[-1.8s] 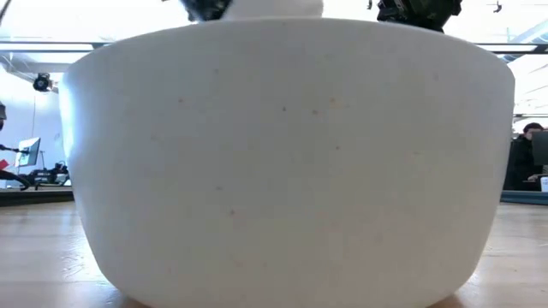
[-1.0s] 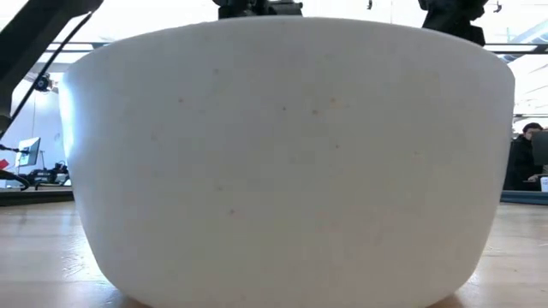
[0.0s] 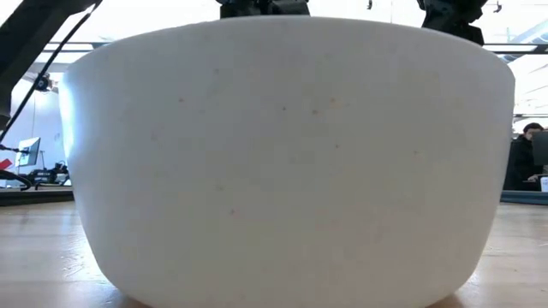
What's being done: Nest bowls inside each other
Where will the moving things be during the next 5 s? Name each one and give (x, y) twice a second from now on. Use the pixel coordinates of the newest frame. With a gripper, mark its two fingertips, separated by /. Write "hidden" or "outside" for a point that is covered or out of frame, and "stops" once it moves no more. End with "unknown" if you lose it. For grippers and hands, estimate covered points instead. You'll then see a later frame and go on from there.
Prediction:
left gripper: (259, 89)/(269, 87) (259, 90)/(269, 88) (259, 91)/(269, 90) (257, 92)/(269, 90) (250, 88)/(271, 86) (251, 83)/(275, 82) (254, 82)/(276, 80) (249, 79)/(270, 77) (248, 74)/(268, 72) (259, 74)/(277, 73) (283, 78)/(297, 78)
right gripper: (438, 92)/(462, 94) (436, 92)/(460, 94) (434, 92)/(458, 94) (430, 92)/(453, 94) (417, 91)/(441, 92) stops

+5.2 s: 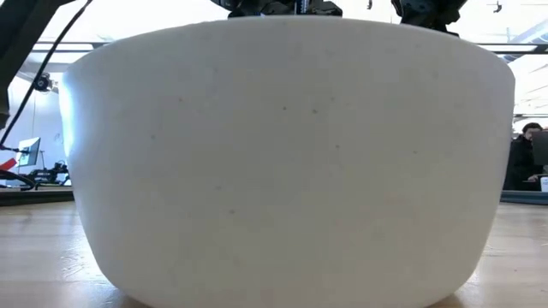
left gripper: (289, 80)/(303, 80) (296, 84)/(308, 84) (298, 86)/(310, 86) (296, 84)/(308, 84) (263, 74)/(275, 74) (188, 59)/(201, 58) (128, 73)/(146, 71) (110, 79)/(128, 77) stops
right gripper: (414, 91)/(438, 92) (414, 91)/(438, 92) (414, 91)/(438, 92) (414, 91)/(438, 92) (415, 84)/(439, 86) (419, 68)/(444, 70) (469, 4)/(495, 7) outside outside outside outside

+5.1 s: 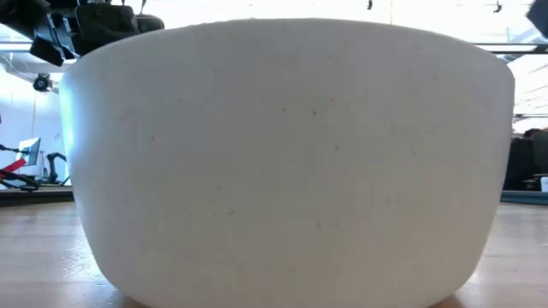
tan bowl: hidden (439, 0) (330, 17) hidden hidden hidden hidden hidden hidden hidden hidden
right gripper: outside outside (368, 10)/(380, 14) (319, 72)/(329, 74) (313, 75)/(324, 77) (313, 79)/(325, 80) (312, 82)/(326, 84) (311, 79)/(329, 81) (308, 68)/(332, 70) (346, 34)/(372, 36) (430, 0)/(462, 0)

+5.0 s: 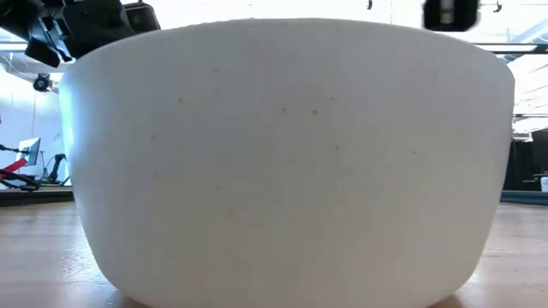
white speckled bowl: (287, 163) (287, 163) (287, 163) (287, 163) (294, 150) (314, 117) (333, 85) (384, 22) (364, 2) (332, 11) (317, 25)
right gripper: (430, 0)/(462, 0) (448, 30)/(480, 23) (426, 65)/(477, 66) (417, 97)/(478, 103) (425, 113)/(484, 122) (449, 106)/(495, 117) (473, 98)/(506, 112) (490, 49)/(511, 63) (403, 7)/(413, 8) (367, 34)/(375, 39) (352, 41)/(362, 45)

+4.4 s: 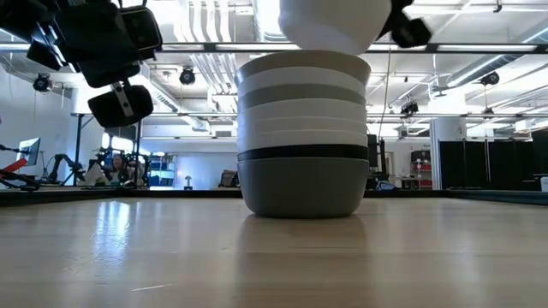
white speckled bowl: (335, 9) (320, 22) (306, 36) (306, 43) (304, 64) (302, 80) (303, 86) stops
right gripper: (370, 33)/(378, 38) (355, 39)/(364, 44) (341, 46)/(351, 50) (341, 50)/(351, 54) (335, 68)/(346, 71) (331, 82)/(341, 84) (329, 87)/(343, 89) (327, 90)/(345, 92) (324, 89)/(343, 91) (321, 88)/(340, 90) (308, 80)/(326, 82)

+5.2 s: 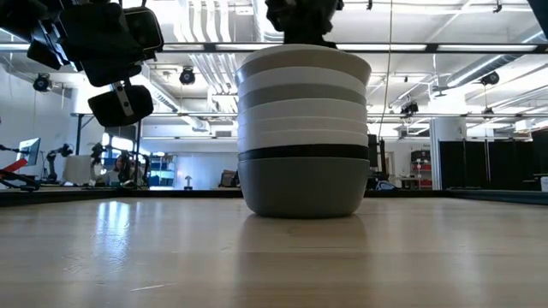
left gripper: (110, 75)/(129, 74) (110, 75)/(129, 74) (127, 45)/(145, 44) (153, 0)/(169, 0) (158, 0)/(173, 0) outside (109, 0)/(114, 0) (130, 16)/(133, 15) (145, 82)/(146, 80) (147, 106)/(148, 103) (147, 129)/(149, 126)
right gripper: (300, 75)/(317, 77) (278, 77)/(294, 78) (272, 63)/(288, 65) outside outside outside (472, 0)/(476, 0) (452, 14)/(455, 13) (424, 79)/(425, 75) (429, 123)/(430, 119) (432, 151)/(433, 146)

